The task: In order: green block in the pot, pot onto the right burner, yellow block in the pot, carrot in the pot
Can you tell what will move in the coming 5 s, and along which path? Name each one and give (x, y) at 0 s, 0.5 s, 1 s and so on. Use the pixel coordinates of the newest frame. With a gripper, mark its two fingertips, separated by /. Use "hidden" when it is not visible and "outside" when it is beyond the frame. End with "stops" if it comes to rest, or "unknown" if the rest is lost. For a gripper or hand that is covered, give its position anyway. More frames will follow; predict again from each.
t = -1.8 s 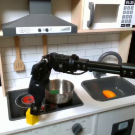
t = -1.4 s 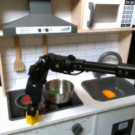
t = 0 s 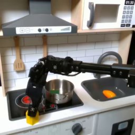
yellow block: (32, 116) (32, 116) (32, 116) (33, 116) (33, 115) (35, 109) (36, 105) (38, 99) (42, 93) (46, 89) (49, 84)
steel pot: (59, 91) (59, 91) (59, 91) (59, 91) (59, 91) (59, 91) (59, 91) (59, 91) (61, 91) (62, 90) (63, 89)
green block: (55, 93) (55, 93) (55, 93) (55, 93) (55, 93) (55, 93) (55, 93) (55, 93) (56, 92) (58, 91) (59, 91)
gripper: (32, 114)/(35, 105) (32, 117)/(35, 109) (32, 120)/(34, 112) (32, 119)/(34, 112) (32, 117)/(34, 110) (33, 112)/(36, 105) (36, 105)/(39, 99) (37, 100)/(40, 94) (41, 95)/(45, 90) (45, 89)/(49, 84) (45, 85)/(50, 80)

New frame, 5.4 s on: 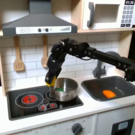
yellow block: (51, 81) (58, 77) (62, 79) (65, 80) (67, 90) stops
gripper: (48, 81)/(53, 77) (55, 78)/(60, 74) (59, 80)/(64, 76) (63, 81)/(68, 77) (63, 81)/(70, 76) (68, 78)/(76, 73) (75, 77)/(83, 73) (83, 77)/(92, 74) (90, 79)/(100, 76) (96, 80)/(106, 78) (102, 81)/(111, 79)

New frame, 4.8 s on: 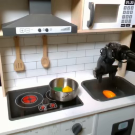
gripper: (99, 81)/(109, 78) (102, 81)/(112, 79) (102, 81)/(112, 79) (91, 81)/(101, 79) (88, 81)/(98, 78) (94, 83)/(104, 81) (101, 85)/(111, 83) (106, 86)/(116, 84) (106, 88)/(116, 86) (107, 89)/(116, 87) (108, 91)/(117, 89)

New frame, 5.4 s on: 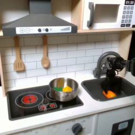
orange toy carrot: (109, 94) (110, 94) (111, 94) (111, 94) (111, 94) (111, 93) (110, 91) (109, 87) (108, 83) (107, 78) (103, 77)
gripper: (106, 92)/(115, 90) (105, 93)/(114, 91) (105, 94)/(114, 92) (104, 94)/(113, 92) (106, 95)/(112, 94) (106, 95)/(112, 94) (104, 89)/(110, 87) (103, 80)/(110, 79) (103, 77)/(110, 75) (101, 75)/(107, 73) (96, 74)/(102, 72)

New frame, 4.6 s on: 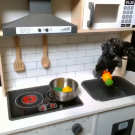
orange toy carrot: (107, 78) (101, 77) (96, 76) (89, 77) (82, 77) (79, 77) (74, 77) (71, 78) (69, 80) (68, 82) (68, 83)
gripper: (100, 75)/(107, 73) (95, 74)/(101, 72) (88, 74)/(94, 72) (82, 73)/(88, 71) (75, 74)/(80, 71) (71, 74)/(77, 72) (66, 74)/(71, 72) (63, 76)/(68, 73) (61, 78)/(65, 75) (60, 80)/(65, 77) (60, 82)/(66, 77)

